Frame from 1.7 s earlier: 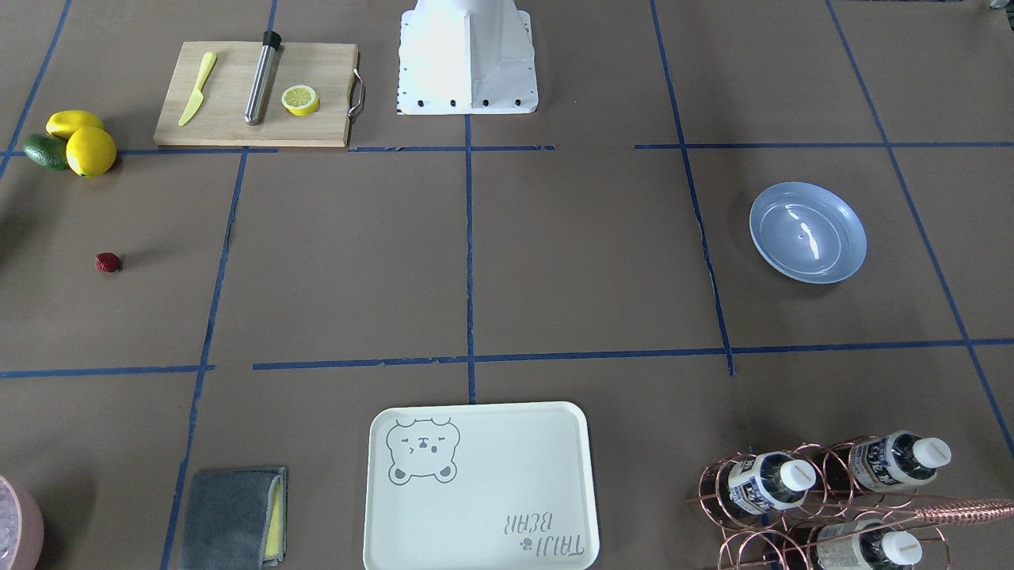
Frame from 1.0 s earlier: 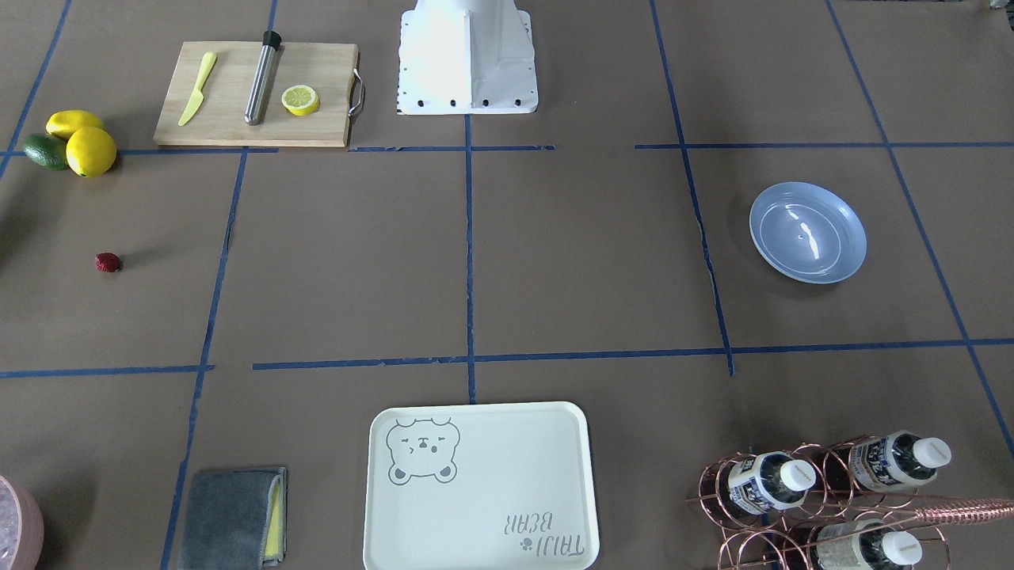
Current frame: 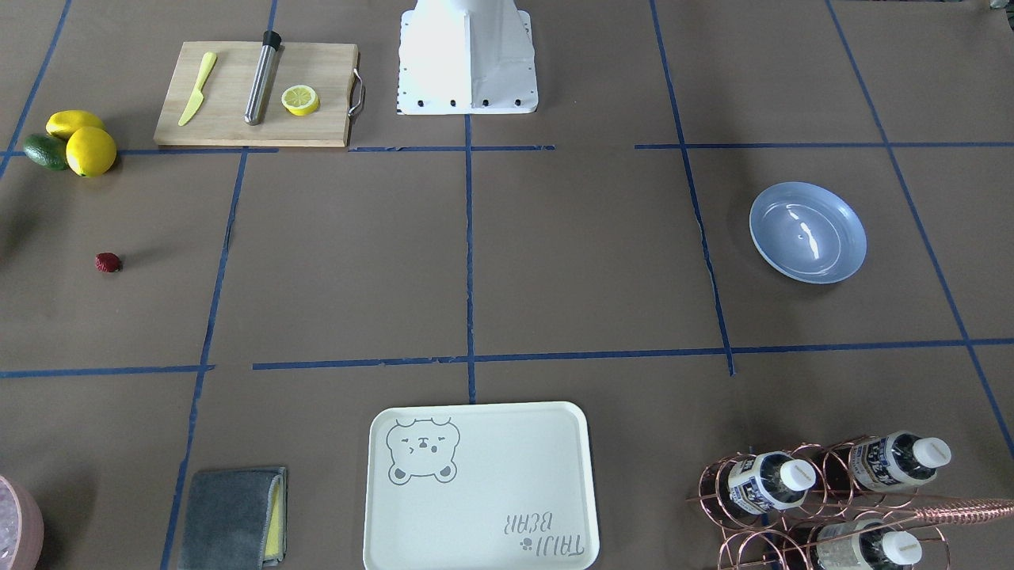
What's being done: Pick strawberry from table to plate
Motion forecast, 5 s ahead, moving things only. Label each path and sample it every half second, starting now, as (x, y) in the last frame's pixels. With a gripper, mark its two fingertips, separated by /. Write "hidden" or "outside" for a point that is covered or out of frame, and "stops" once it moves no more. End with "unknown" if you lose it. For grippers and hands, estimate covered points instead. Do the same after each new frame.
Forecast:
light blue plate: (808, 233) (808, 233) (808, 233) (808, 233) (808, 233) (771, 230) (674, 232) (571, 233) (469, 233) stops
robot's left gripper: outside outside/(989, 210) (975, 245)/(933, 234) (901, 249)/(864, 238) (862, 249)/(828, 239) (826, 243)/(822, 241) (751, 240)/(749, 239) (570, 249)/(568, 248) (523, 241)/(521, 240) (546, 245)/(521, 238) (713, 257)/(656, 239)

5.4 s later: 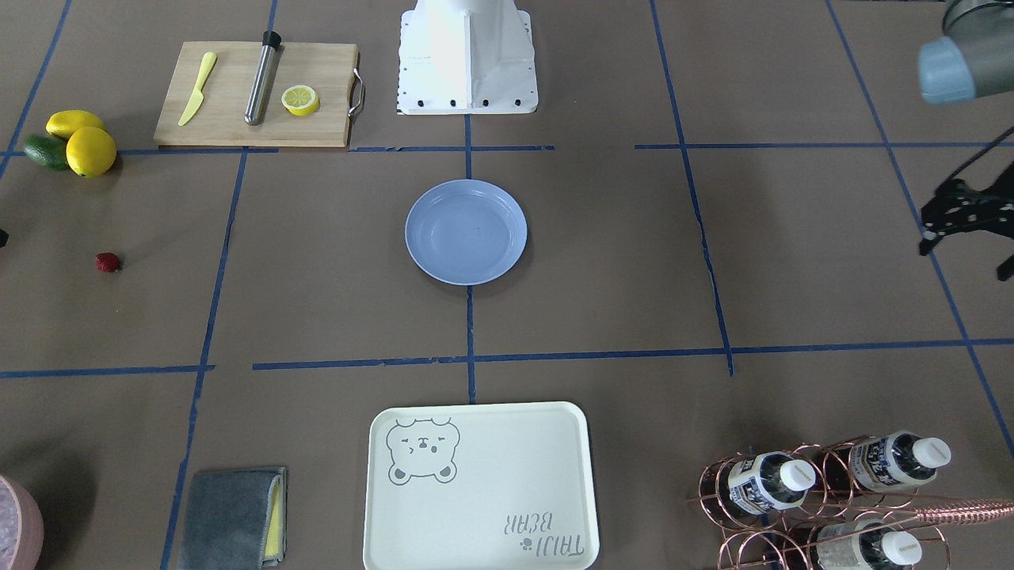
red strawberry: (108, 263) (108, 263) (108, 263) (108, 263) (108, 263) (149, 260) (235, 254) (375, 248) (459, 243) (465, 236) (467, 233)
robot's left gripper: (986, 273)/(915, 250) outside outside outside outside outside outside outside outside stops
robot's right gripper: outside (63, 243)/outside (120, 259)/(57, 277) (130, 264)/(75, 281) (129, 266)/(94, 277) (139, 264)/(121, 270) (246, 267)/(227, 273) (408, 261)/(389, 265) (478, 255)/(461, 257) (483, 246)/(467, 248) (482, 244)/(464, 247)

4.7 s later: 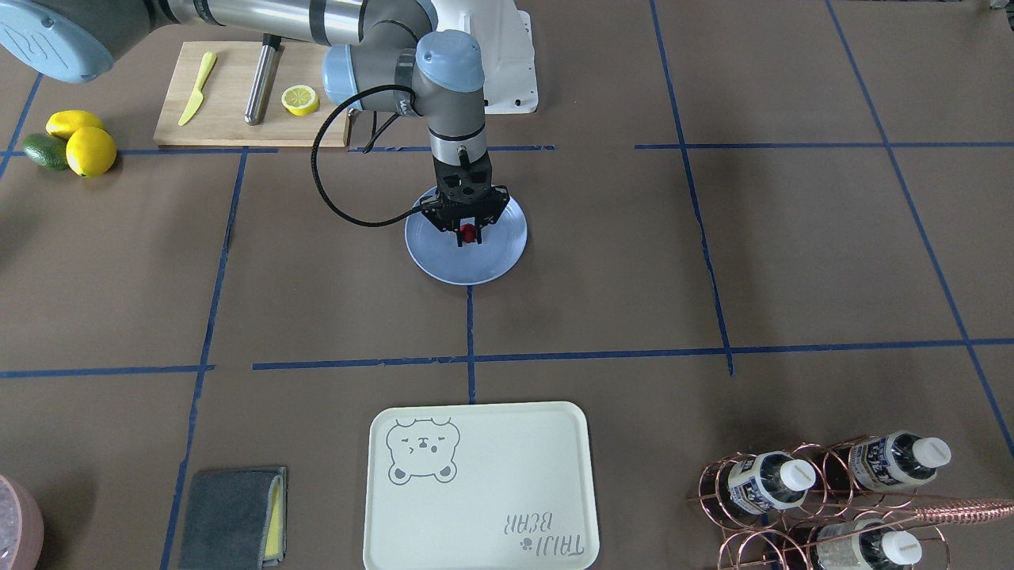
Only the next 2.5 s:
robot's right gripper: (482, 244)/(465, 247) (486, 244)/(458, 249) (440, 270)/(379, 284) (227, 300)/(156, 330) outside outside

